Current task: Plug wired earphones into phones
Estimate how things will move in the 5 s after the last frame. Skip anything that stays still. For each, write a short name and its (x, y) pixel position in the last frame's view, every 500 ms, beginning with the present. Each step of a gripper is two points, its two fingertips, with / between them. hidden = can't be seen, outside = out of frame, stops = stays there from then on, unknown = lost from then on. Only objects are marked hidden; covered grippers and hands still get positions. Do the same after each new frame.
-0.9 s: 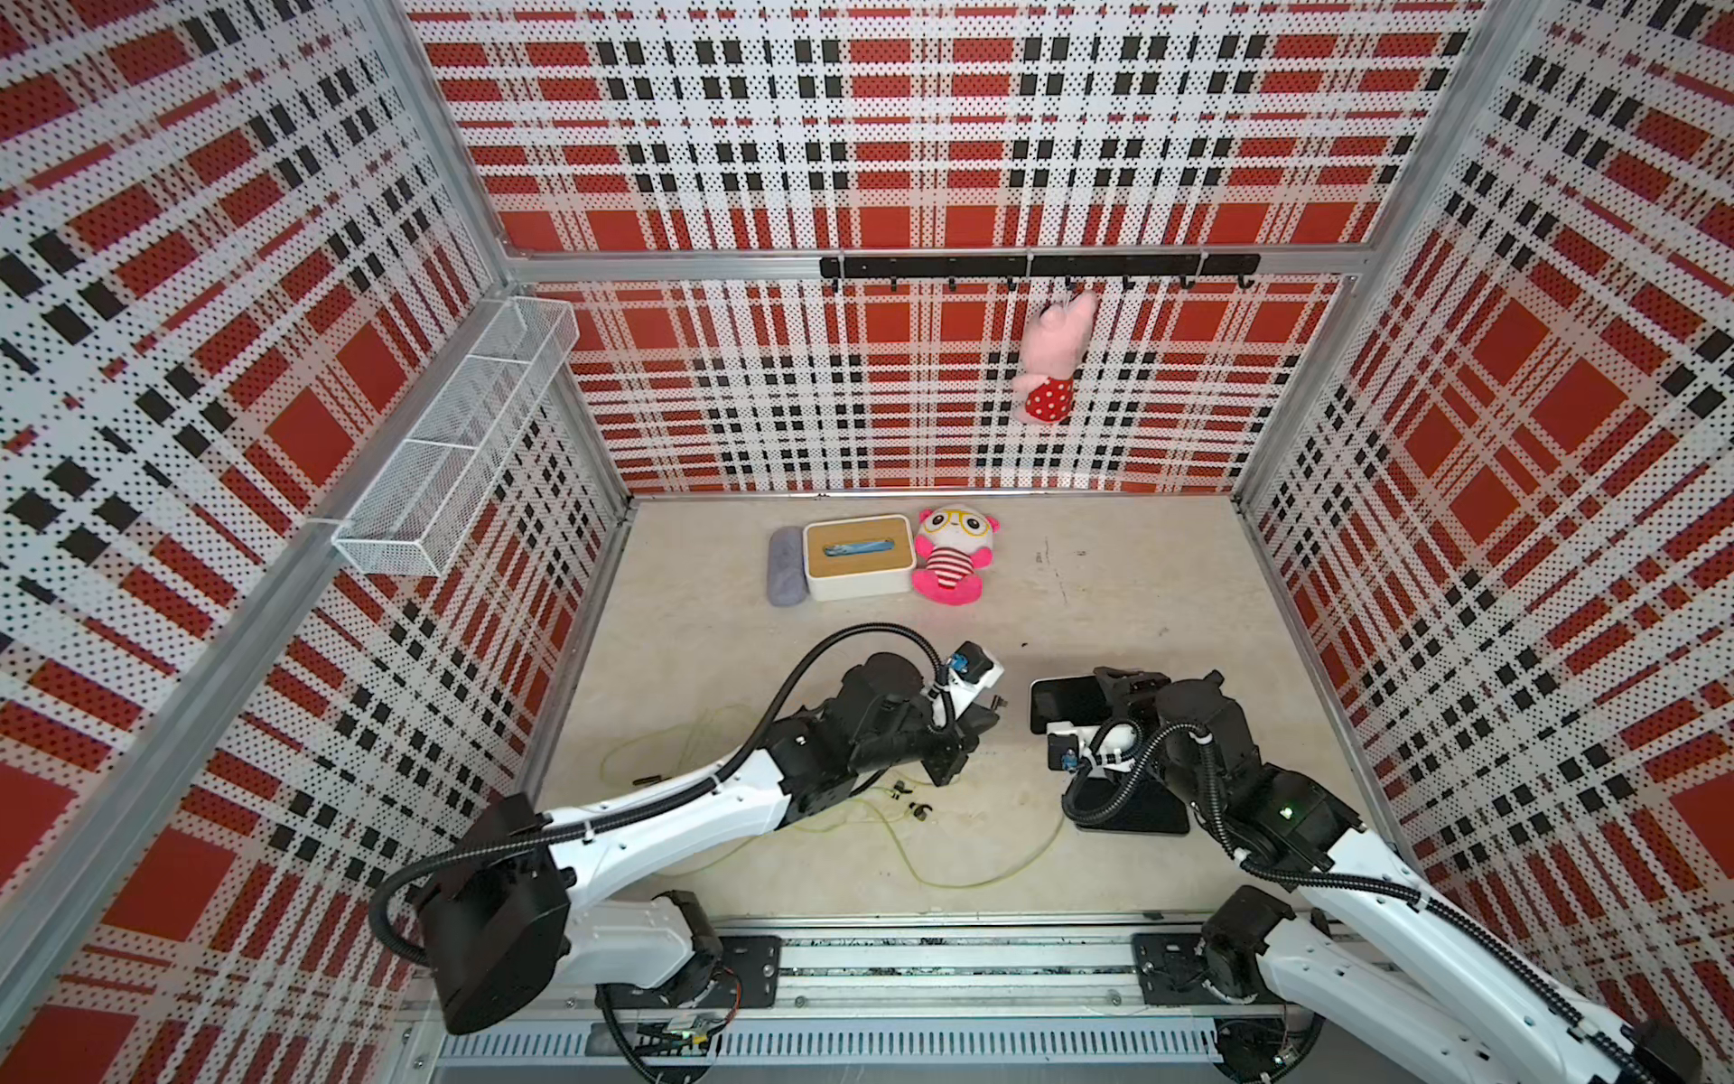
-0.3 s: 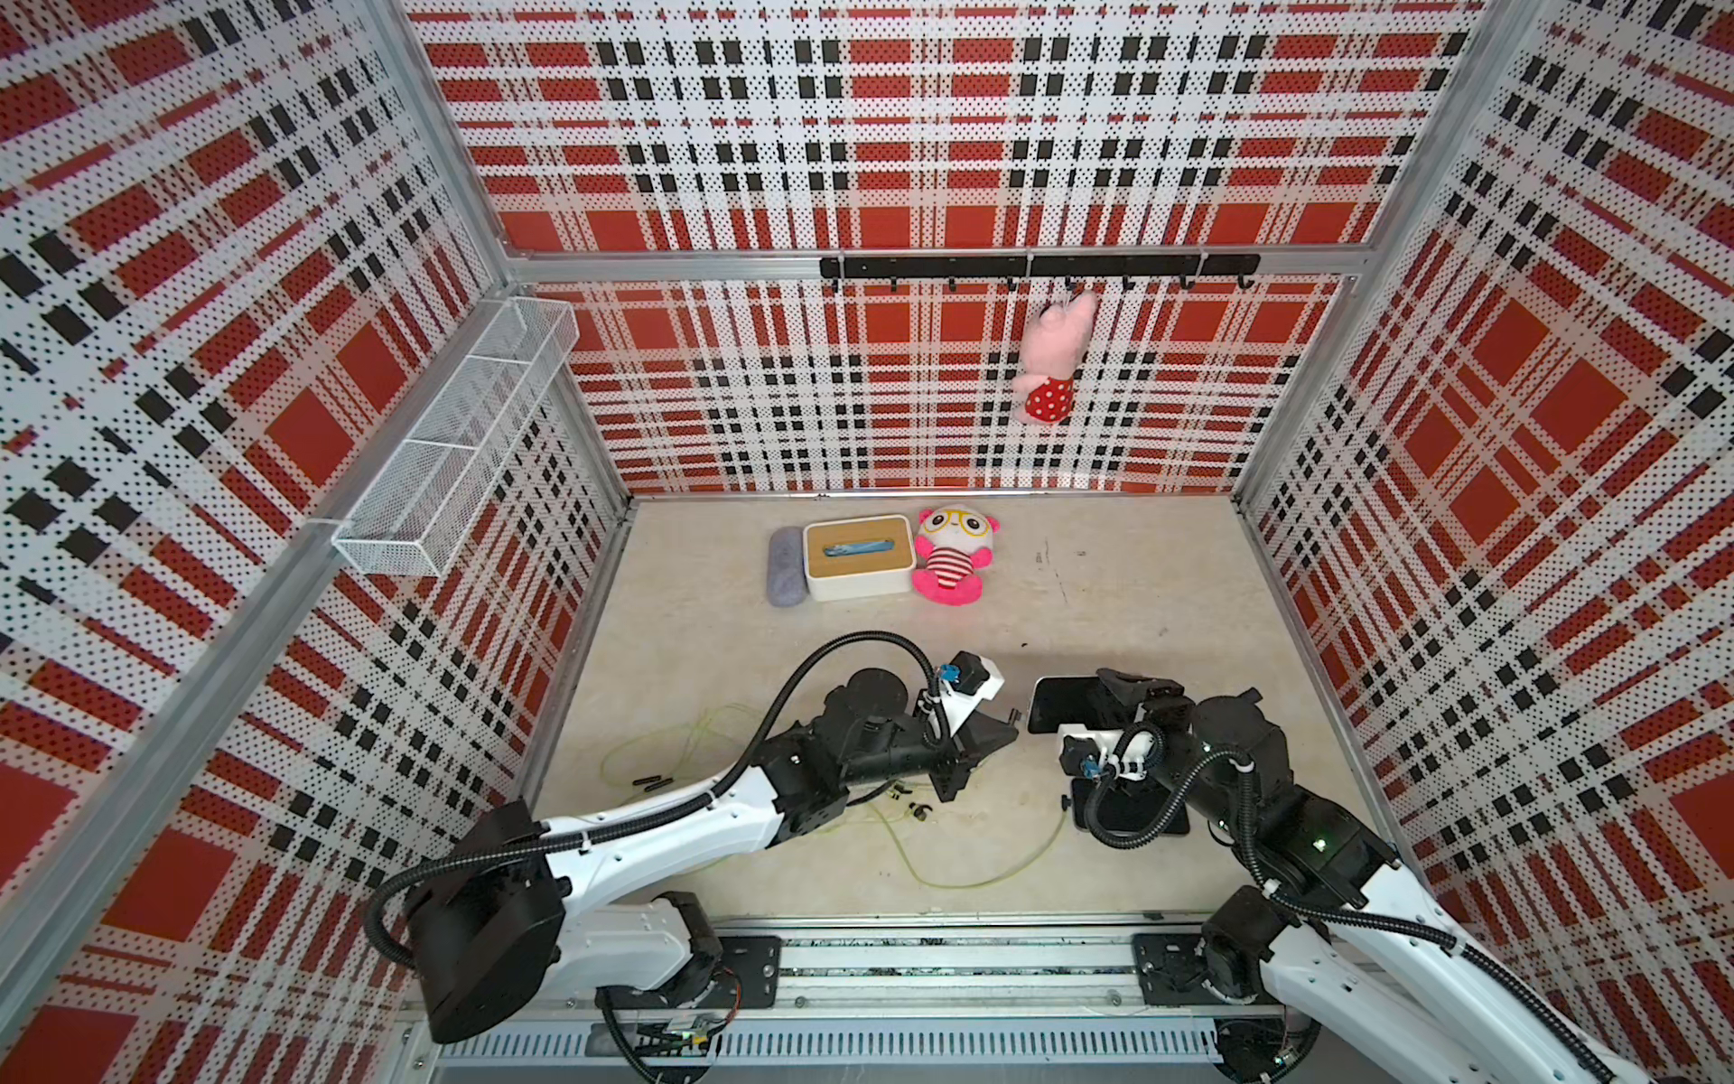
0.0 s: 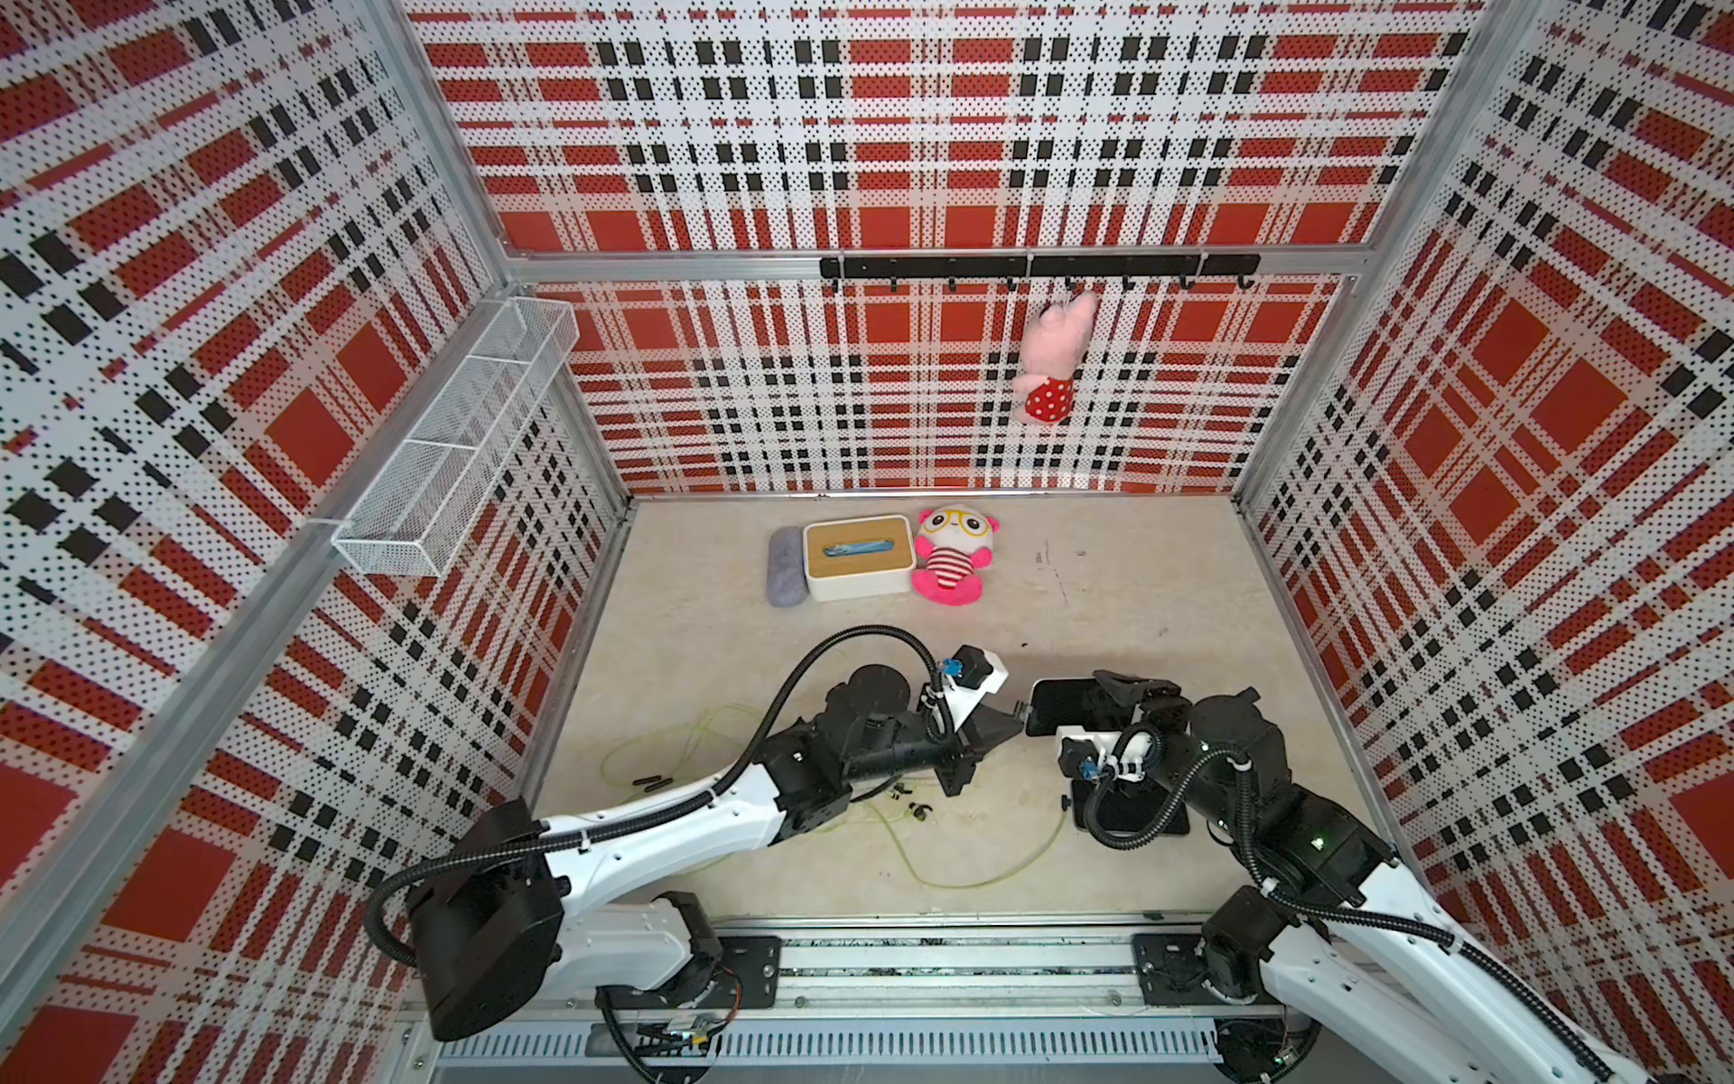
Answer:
robot's left gripper: (1020, 725)/(1021, 727) (1017, 721)/(1019, 723) (1015, 722)/(1017, 724) (1013, 717)/(1014, 719) (1013, 717)/(1014, 719) (1014, 721)/(1015, 722) (1015, 728)/(1017, 730) (1019, 741)/(1020, 743) (1023, 759)/(1024, 761) (1008, 733)/(1033, 785) (929, 686)/(977, 744)

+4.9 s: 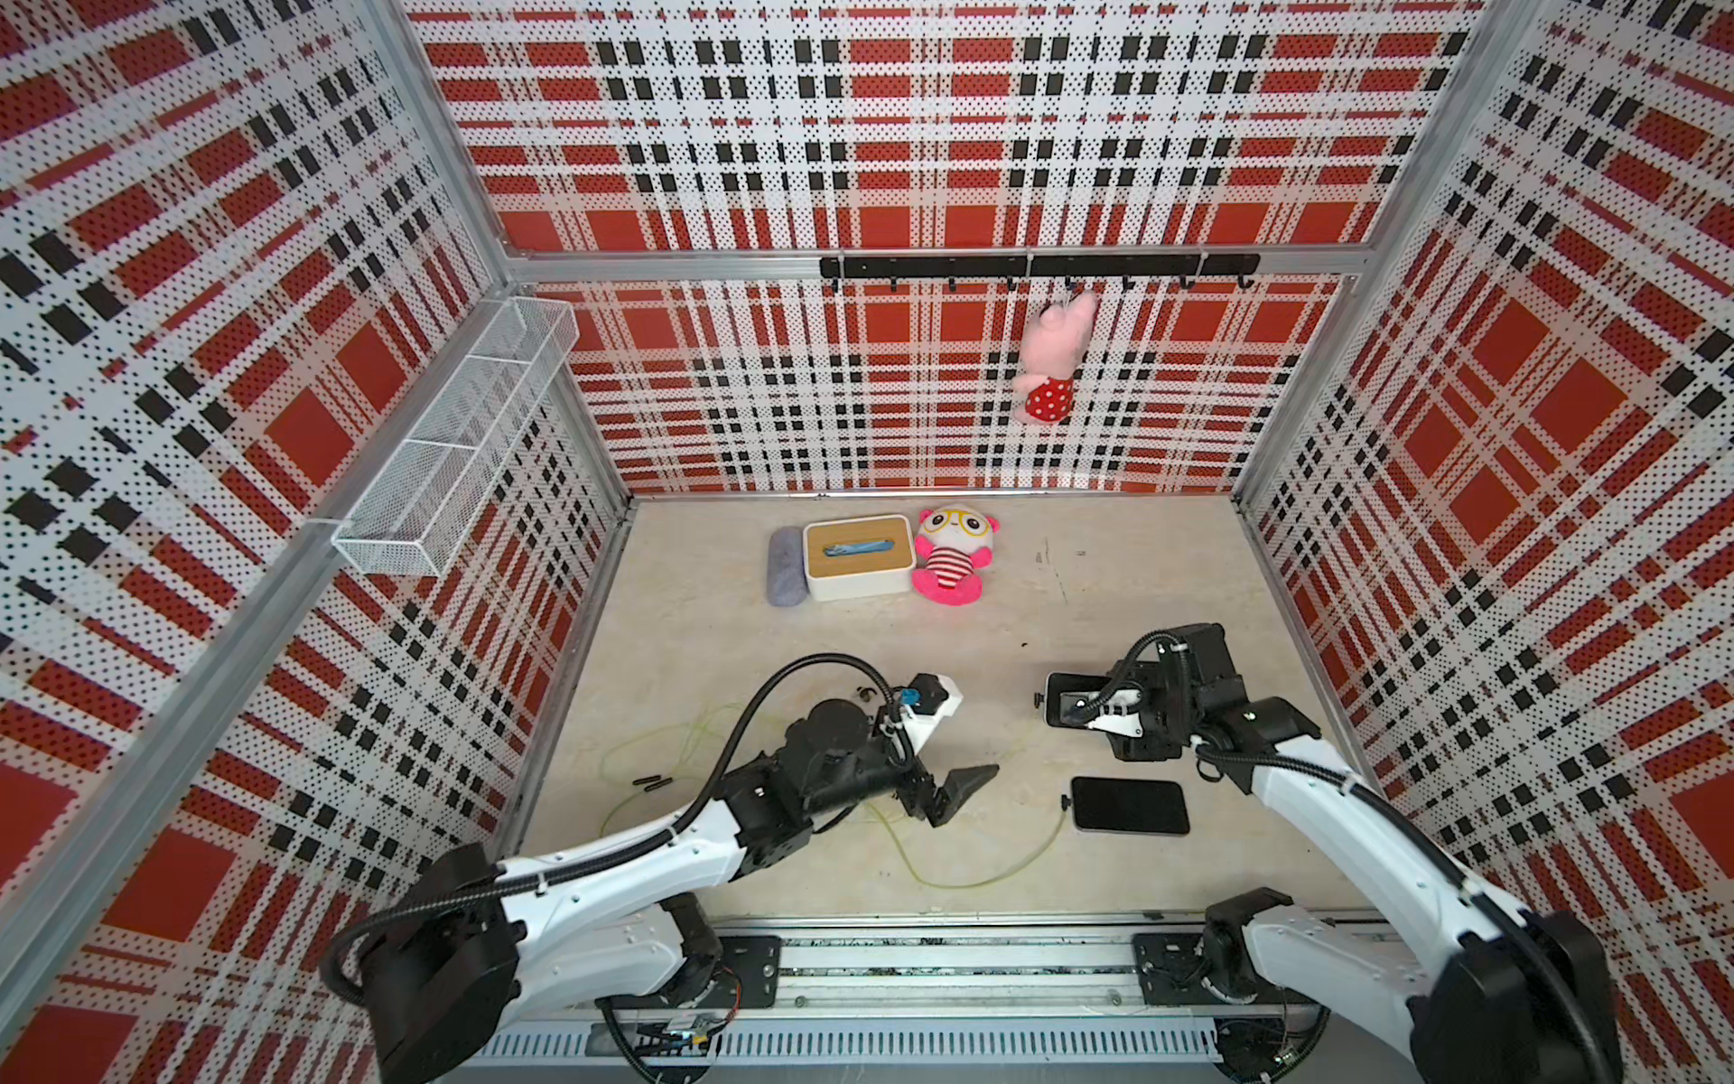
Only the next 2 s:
robot's left gripper: (952, 706)/(994, 768) (870, 655)/(927, 696) (767, 617)/(834, 622) (621, 684)/(691, 649) (634, 678)/(701, 652)
robot's right gripper: (1110, 731)/(1112, 676) (1108, 738)/(1111, 690) (1104, 705)/(1124, 643) (1163, 647)/(1242, 646) (1145, 658)/(1216, 661)

